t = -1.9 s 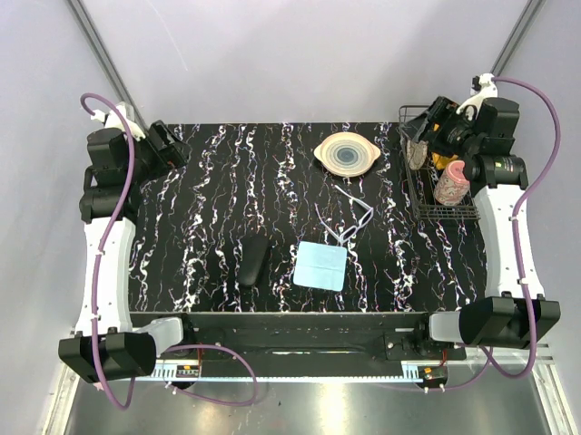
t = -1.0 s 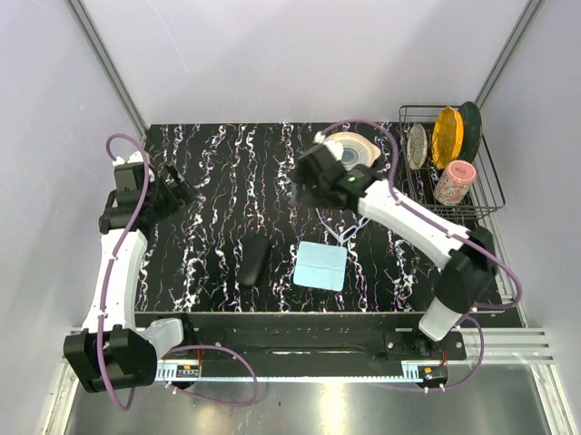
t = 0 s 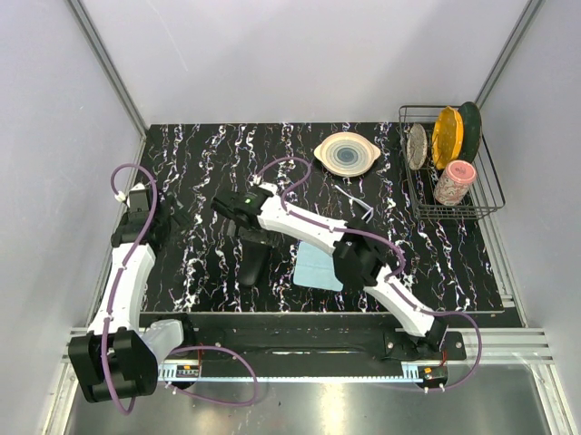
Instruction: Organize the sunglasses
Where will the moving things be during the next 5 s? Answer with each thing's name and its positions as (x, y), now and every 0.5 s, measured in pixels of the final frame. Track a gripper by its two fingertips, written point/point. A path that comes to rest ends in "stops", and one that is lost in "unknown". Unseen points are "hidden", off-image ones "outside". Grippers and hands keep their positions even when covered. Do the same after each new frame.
black glasses case with tan lining: (253, 260) (255, 260) (255, 260) (290, 180) (286, 154) (279, 161) (278, 163) (276, 171) (275, 179) (274, 185) (276, 189)
robot's left gripper: (165, 242)/(190, 222) (165, 244)/(189, 224) (164, 244)/(189, 224) (189, 215)/(212, 200) (249, 156)/(253, 159) (266, 158)/(262, 167) (276, 164)/(278, 171) (281, 161)/(278, 165) (280, 172)/(272, 178) (273, 179)/(267, 188) (271, 183)/(268, 191)
robot's right gripper: (242, 235)/(271, 243) (252, 249)/(278, 255) (252, 249)/(272, 253) (276, 173)/(297, 177) (270, 138)/(285, 137) (263, 148)/(271, 144) (263, 150)/(268, 146) (265, 152)/(270, 148) (272, 163)/(274, 157) (273, 176)/(272, 167) (278, 184)/(277, 175)

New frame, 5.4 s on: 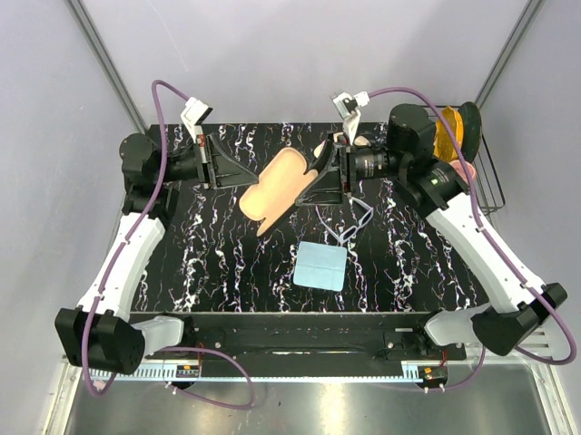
black glasses case with tan lining: (278, 191) (276, 192) (271, 197) (268, 206) (262, 204) (256, 208) (257, 208) (264, 216) (265, 225) (269, 222) (269, 220)
robot's left gripper: (259, 177)/(258, 177) (259, 176)/(257, 182) (249, 171)/(257, 182) (261, 185)/(270, 191) (262, 192)/(263, 192) (242, 200)/(242, 200) (244, 211)/(245, 210) (251, 219)/(251, 219) (249, 232)/(252, 228) (241, 238)/(254, 225) (231, 214)/(248, 203)
robot's right gripper: (297, 202)/(294, 189) (296, 202)/(294, 190) (287, 202)/(289, 194) (283, 211)/(286, 206) (276, 209)/(284, 206) (290, 186)/(316, 191) (311, 198)/(340, 204) (314, 205)/(343, 211) (317, 213)/(346, 219) (307, 219)/(334, 223) (288, 227)/(306, 228)

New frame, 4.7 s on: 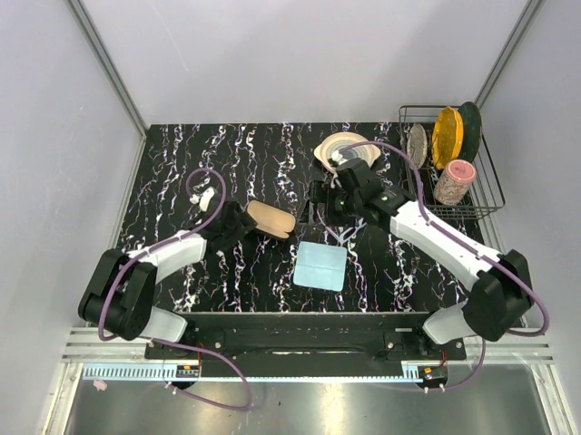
robot's left gripper: (238, 236)/(254, 222) (236, 211)/(250, 204) (251, 217)/(256, 215) (251, 230)/(257, 227) (249, 214)/(263, 208) (280, 232)/(288, 232) (270, 246)/(277, 245) (269, 243)/(280, 242) (285, 242)/(300, 243) (289, 241)/(305, 243) (290, 239)/(303, 241)
robot's right gripper: (299, 221)/(325, 223) (285, 225)/(298, 226) (279, 225)/(288, 225) (284, 224)/(298, 224) (311, 229)/(328, 229) (333, 249)/(348, 250) (333, 250)/(347, 252) (336, 252)/(350, 254) (343, 251)/(354, 253) (341, 247)/(350, 247) (340, 244)/(349, 245)

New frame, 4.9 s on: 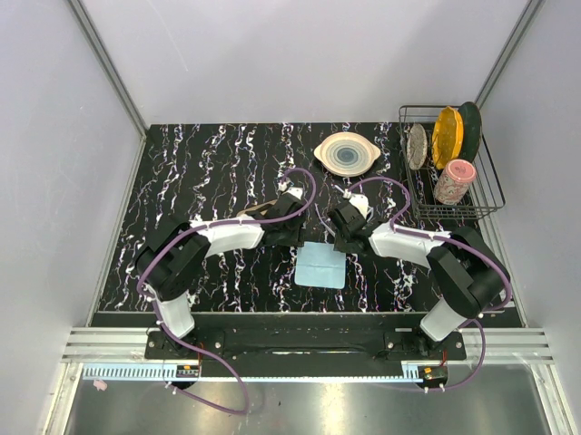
light blue cleaning cloth: (320, 265) (320, 265) (320, 265) (320, 265) (320, 267) (320, 267) (320, 272) (320, 273) stops
robot's left gripper: (289, 239)/(303, 241) (295, 240)/(307, 243) (301, 242)/(308, 244) (304, 243)/(304, 243) (303, 247)/(303, 247) (305, 244)/(305, 244) (304, 255)/(304, 255) (306, 261)/(306, 261) (298, 266)/(304, 270) (297, 260)/(306, 266) (311, 253)/(313, 254)
robot's right gripper: (340, 244)/(349, 245) (340, 244)/(347, 245) (341, 244)/(345, 244) (341, 245)/(343, 245) (343, 246)/(343, 246) (341, 246)/(341, 246) (339, 255)/(339, 255) (340, 263)/(340, 263) (338, 270)/(340, 269) (336, 267)/(343, 267) (323, 255)/(325, 255)

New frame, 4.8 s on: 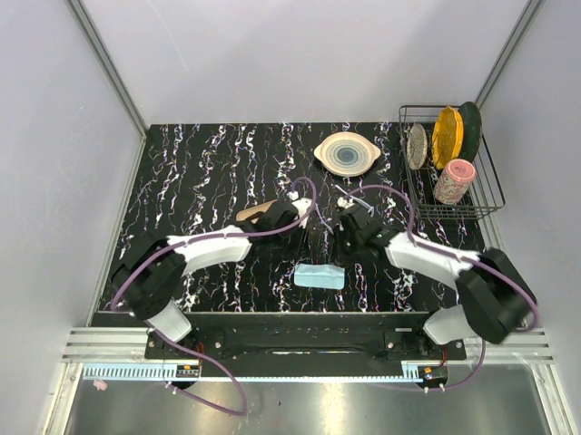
robot's left gripper: (308, 254)/(310, 255) (309, 255)/(312, 255) (308, 254)/(311, 255) (303, 254)/(308, 255) (299, 253)/(303, 254) (294, 252)/(298, 253) (292, 250)/(297, 250) (289, 252)/(296, 253) (280, 234)/(292, 234) (290, 264)/(306, 264) (289, 273)/(301, 272)
robot's right gripper: (330, 260)/(333, 260) (322, 258)/(324, 258) (324, 272)/(326, 272) (322, 280)/(324, 280) (323, 266)/(323, 266) (320, 265)/(320, 265) (311, 276)/(311, 276) (313, 276)/(316, 276) (324, 259)/(331, 260) (343, 276)/(355, 279) (341, 277)/(349, 279)

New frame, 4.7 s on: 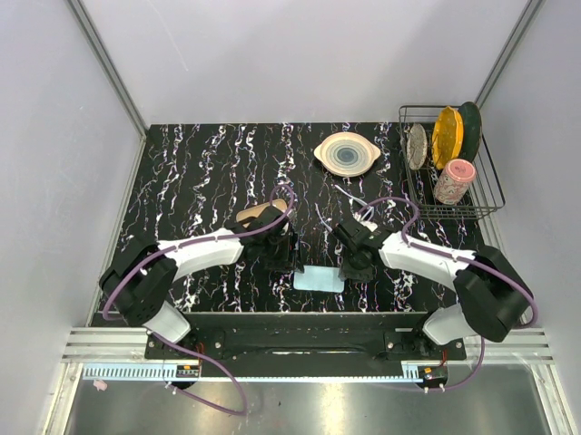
light blue cleaning cloth: (319, 278) (319, 278) (319, 278) (319, 278) (319, 278) (319, 278) (319, 278) (319, 278) (318, 278) (317, 278) (307, 261)
robot's left gripper: (289, 270)/(303, 270) (290, 275)/(301, 275) (292, 275)/(303, 274) (295, 274)/(303, 273) (297, 273)/(303, 273) (289, 271)/(301, 272) (292, 273)/(302, 274) (293, 273)/(299, 274) (296, 273)/(300, 273) (299, 273)/(299, 273) (301, 268)/(301, 268)
robot's right gripper: (343, 278)/(353, 280) (340, 276)/(345, 278) (339, 277)/(341, 277) stops

